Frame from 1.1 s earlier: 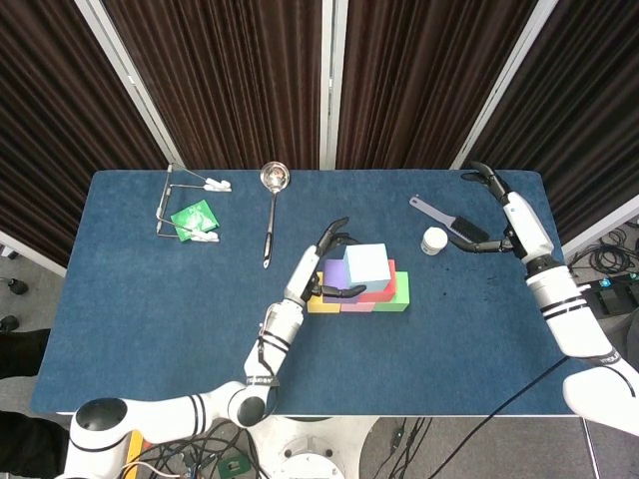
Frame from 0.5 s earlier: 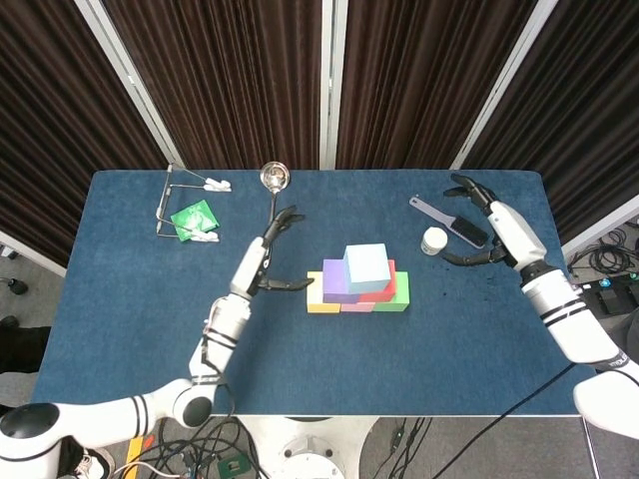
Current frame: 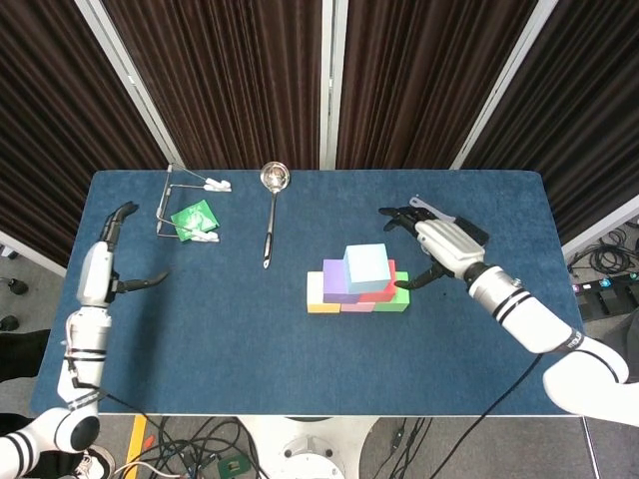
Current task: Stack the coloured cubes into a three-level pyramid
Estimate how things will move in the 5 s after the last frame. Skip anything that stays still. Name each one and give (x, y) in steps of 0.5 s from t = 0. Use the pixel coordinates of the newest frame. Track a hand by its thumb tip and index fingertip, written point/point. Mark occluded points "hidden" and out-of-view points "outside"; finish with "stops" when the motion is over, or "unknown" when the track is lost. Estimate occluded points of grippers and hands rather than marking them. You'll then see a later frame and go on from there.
left robot hand: (169, 271)/(132, 203) (137, 285)/(97, 223) (140, 291)/(101, 231) stops
right robot hand: (394, 283)/(378, 211) (372, 286)/(355, 215) (364, 283)/(351, 212) stops

